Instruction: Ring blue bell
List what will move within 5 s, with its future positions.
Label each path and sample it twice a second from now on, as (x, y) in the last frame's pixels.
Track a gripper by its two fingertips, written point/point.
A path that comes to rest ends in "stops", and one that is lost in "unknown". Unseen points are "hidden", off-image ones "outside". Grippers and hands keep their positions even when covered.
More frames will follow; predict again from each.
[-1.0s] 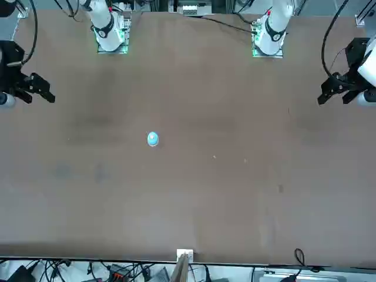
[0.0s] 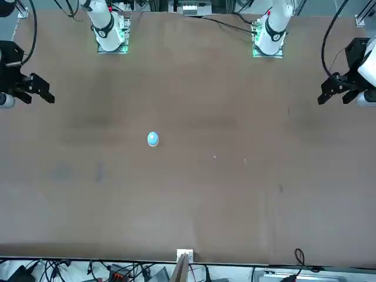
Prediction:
left gripper: (53, 102)/(29, 103) (53, 103)/(30, 104) (53, 105)/(33, 106) (50, 108)/(40, 108) (56, 108)/(51, 108) (71, 109)/(67, 109) (87, 110)/(83, 110) (112, 120)/(109, 120) (138, 129)/(135, 129) (153, 135)/(150, 135) (154, 136)/(152, 136)

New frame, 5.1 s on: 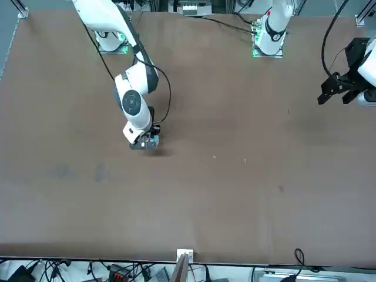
left gripper: (154, 136)/(152, 136) (154, 136)/(152, 136) (155, 137)/(152, 137) (155, 138)/(153, 138) (155, 139)/(153, 139) (155, 138)/(153, 138) (154, 135)/(151, 135) (149, 129)/(146, 129) (119, 126)/(116, 126) (75, 125)/(72, 125) (49, 121)/(46, 122)

